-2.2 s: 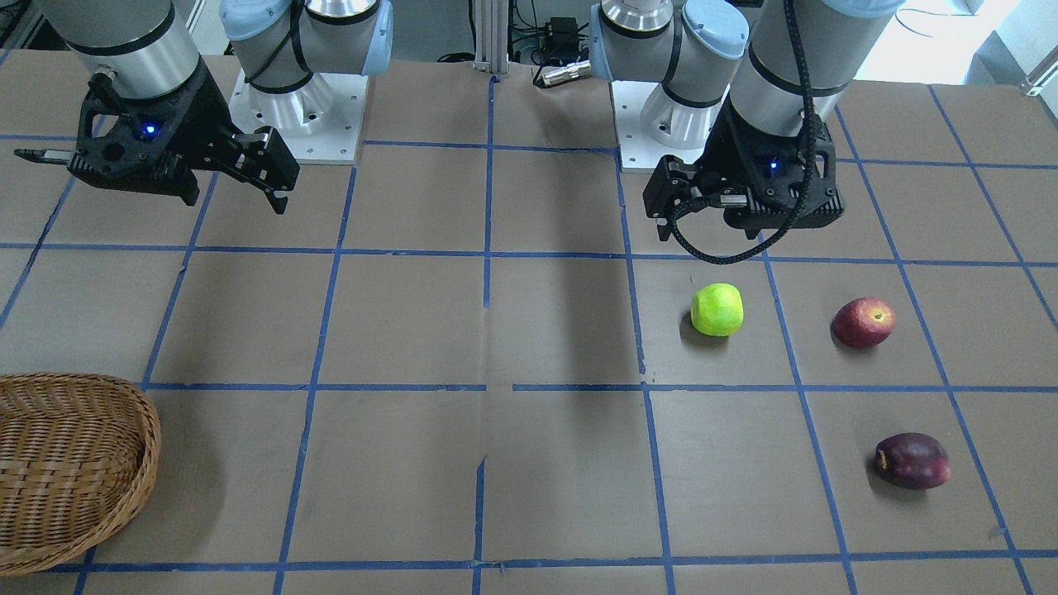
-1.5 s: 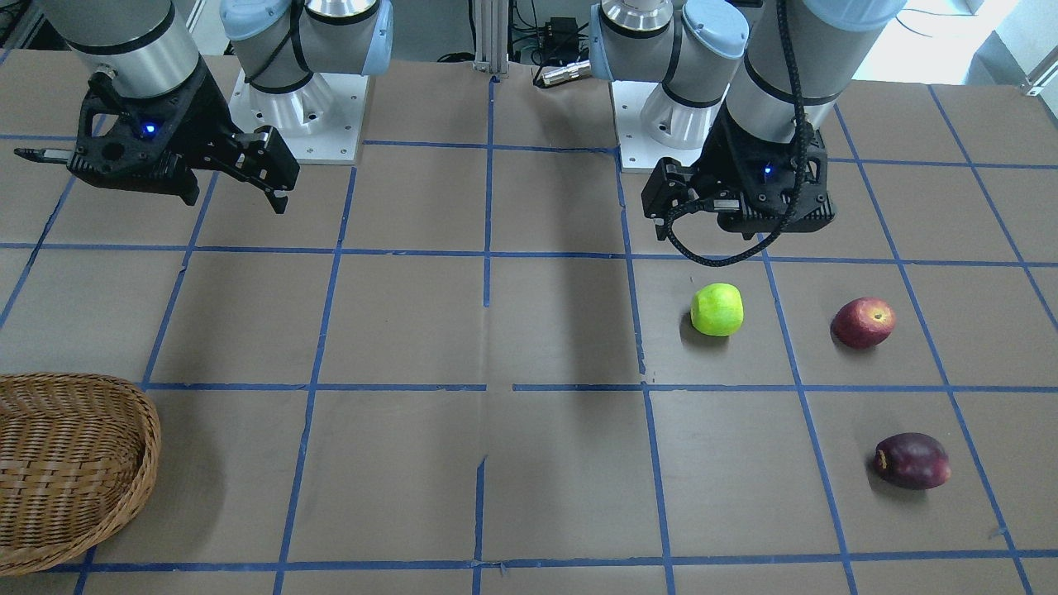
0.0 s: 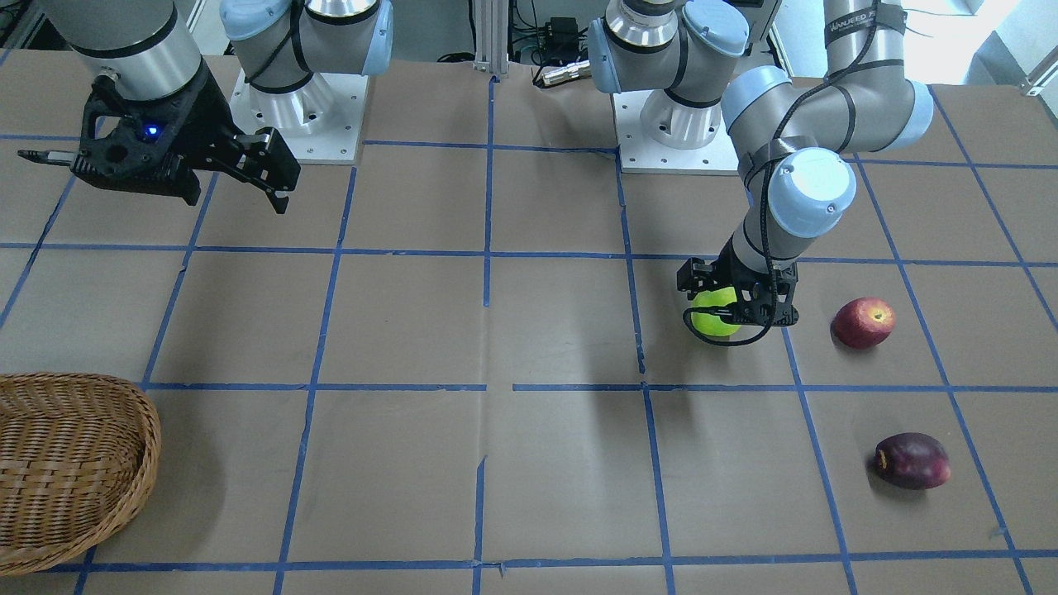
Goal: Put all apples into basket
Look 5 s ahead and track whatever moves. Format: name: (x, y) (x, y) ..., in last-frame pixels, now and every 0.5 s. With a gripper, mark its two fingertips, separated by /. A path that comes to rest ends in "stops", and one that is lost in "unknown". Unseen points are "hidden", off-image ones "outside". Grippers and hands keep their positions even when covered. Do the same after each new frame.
green apple: (716, 309) (716, 309) (708, 318) (695, 333) (581, 357) (509, 370) (490, 372) stops
robot's left gripper: (748, 296)/(690, 294) (743, 307)/(688, 305) (739, 315)/(697, 313) (717, 325)/(672, 327) (584, 354)/(540, 359) (522, 360)/(477, 364) (518, 360)/(466, 364) (577, 365)/(515, 369) (739, 332)/(672, 335) (884, 304)/(819, 304) (902, 317)/(846, 310)
robot's right gripper: (283, 209)/(202, 201) (282, 208)/(202, 200) (282, 208)/(201, 200) (282, 208)/(202, 200) (283, 209)/(203, 201) (285, 218)/(206, 210) (294, 240)/(215, 232) (340, 269)/(264, 260) (439, 319)/(369, 311) (504, 356)/(438, 350) (517, 370)/(454, 370)

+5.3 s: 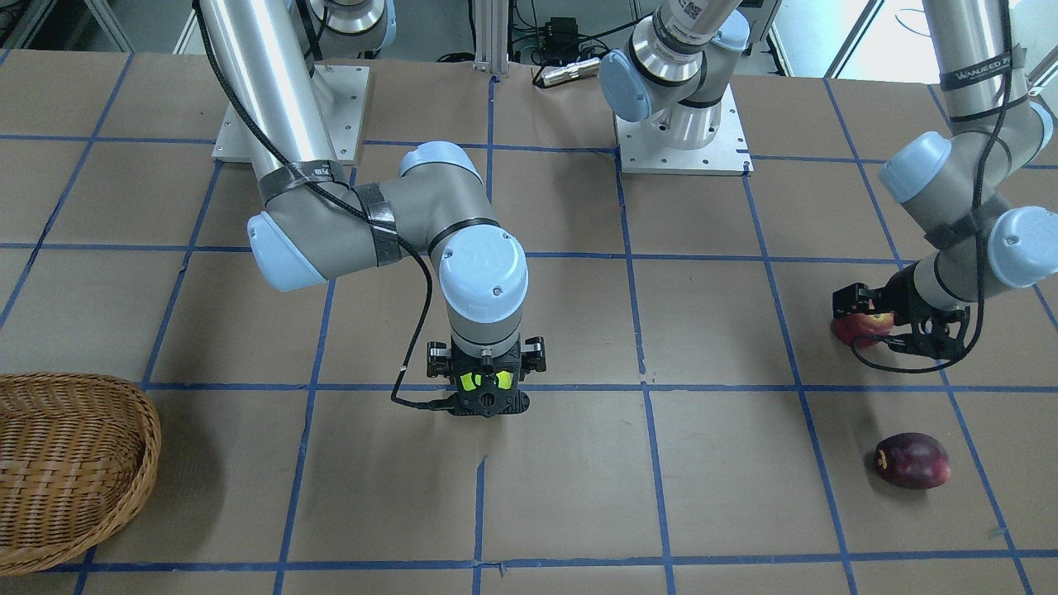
green apple: (483, 374) (483, 374) (483, 374) (372, 391) (229, 414) (85, 436) hidden hidden hidden hidden hidden
red apple: (861, 322) (861, 322) (868, 322) (814, 326) (743, 332) (671, 337) (576, 361) (503, 382) stops
robot's left gripper: (889, 321)/(835, 313) (886, 324)/(833, 313) (897, 326)/(843, 316) (877, 331)/(835, 323) (823, 320)/(781, 317) (717, 324)/(671, 330) (573, 363)/(527, 371) (524, 376)/(475, 386) (560, 367)/(502, 382) (681, 338)/(616, 343) (836, 346)/(773, 343)
robot's right gripper: (517, 373)/(455, 376) (514, 375)/(454, 379) (510, 377)/(458, 380) (501, 376)/(450, 378) (350, 398)/(289, 396) (133, 431)/(64, 434) outside outside outside (8, 444)/outside (218, 405)/(133, 405)

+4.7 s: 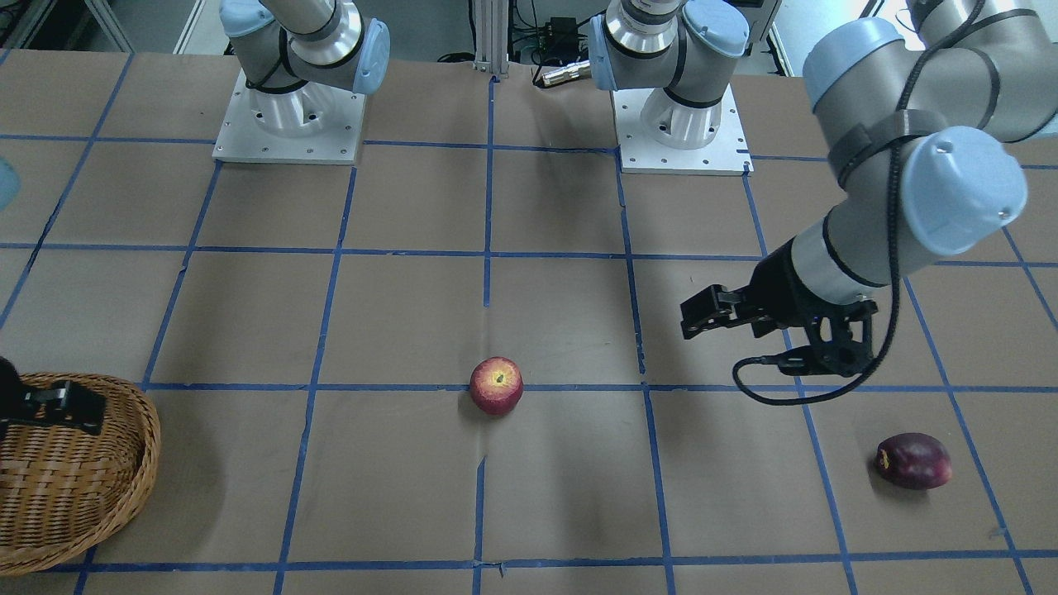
red apple: (496, 385) (496, 385) (496, 385) (496, 385) (496, 385) (498, 388) (491, 398) (461, 409) (277, 431) (92, 453) (3, 470)
dark purple-red apple: (911, 461) (911, 461) (911, 461) (911, 461) (918, 463) (932, 469) (894, 471) (807, 468) (685, 432) (562, 396) (500, 378)
robot's left gripper: (750, 331)/(686, 332) (893, 370)/(828, 364) (942, 428)/(872, 416) (948, 456)/(879, 440) (954, 467)/(885, 452) (967, 468)/(900, 456) (934, 475)/(873, 462) (831, 462)/(771, 455) (657, 427)/(600, 431) (551, 380)/(495, 382) (519, 365)/(462, 367)
robot's right gripper: (94, 427)/(5, 432) (339, 385)/(260, 378) (470, 371)/(401, 358) (524, 380)/(461, 366) (528, 378)/(468, 365) (529, 384)/(471, 372) (528, 391)/(480, 381) (493, 404)/(439, 393) (306, 417)/(242, 407) (85, 440)/(13, 436) (18, 472)/outside

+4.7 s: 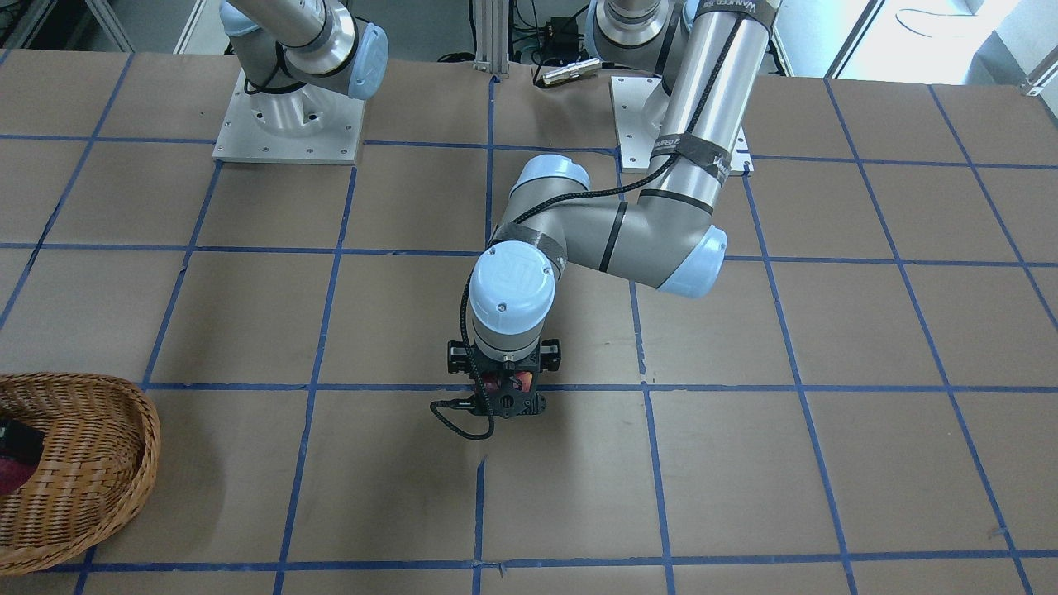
red apple: (5, 463) (2, 476) (11, 487) stops
robot's left gripper: (530, 371)/(475, 372) (518, 361)/(457, 363) (577, 319)/(507, 322) (631, 249)/(558, 252) (675, 231)/(601, 227) (705, 236)/(629, 231) stops
robot's right gripper: (35, 456)/outside (19, 475)/outside (28, 468)/outside (63, 426)/outside (255, 370)/(175, 356) (430, 357)/(359, 338) (502, 364)/(436, 350) (529, 374)/(468, 362) (535, 380)/(475, 370) (529, 381)/(468, 373) (526, 382)/(465, 376)

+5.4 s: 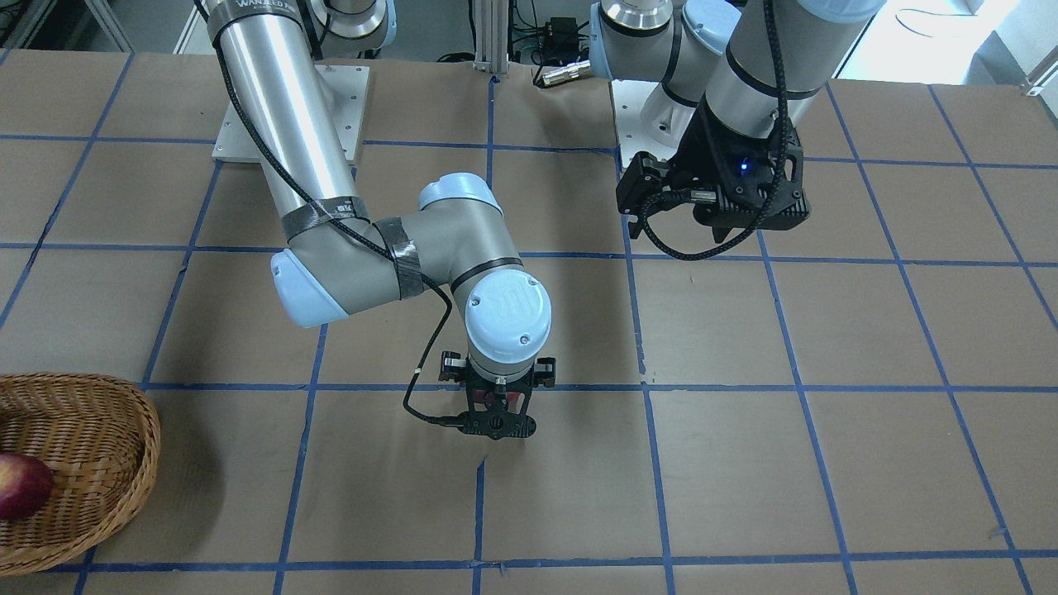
dark purple-red apple: (496, 388) (482, 392) (468, 396) (362, 406) (160, 421) (71, 429) (76, 432) stops
robot's right gripper: (525, 382)/(465, 378) (527, 381)/(471, 377) (521, 386)/(464, 381) (402, 410)/(334, 397) (152, 438)/(78, 424) (91, 443)/(22, 428) (104, 447)/(34, 432) (80, 433)/(5, 417) (144, 361)/(57, 346) (234, 271)/(149, 260) (270, 203)/(191, 192)

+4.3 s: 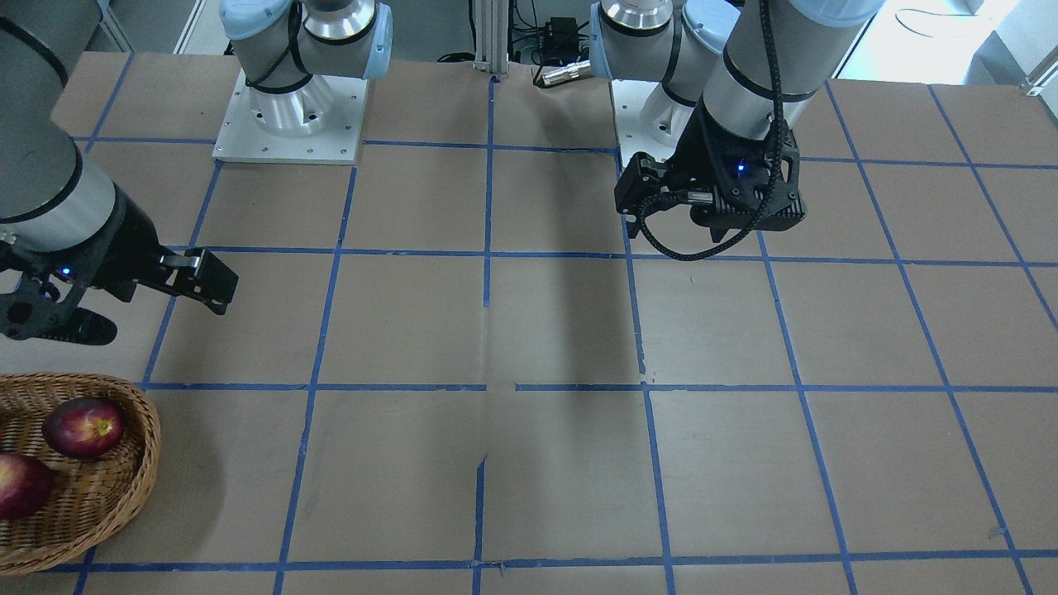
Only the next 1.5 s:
robot's right gripper: (219, 309)/(133, 296) (258, 213)/(177, 202) (282, 202)/(204, 193) (292, 198)/(214, 188)

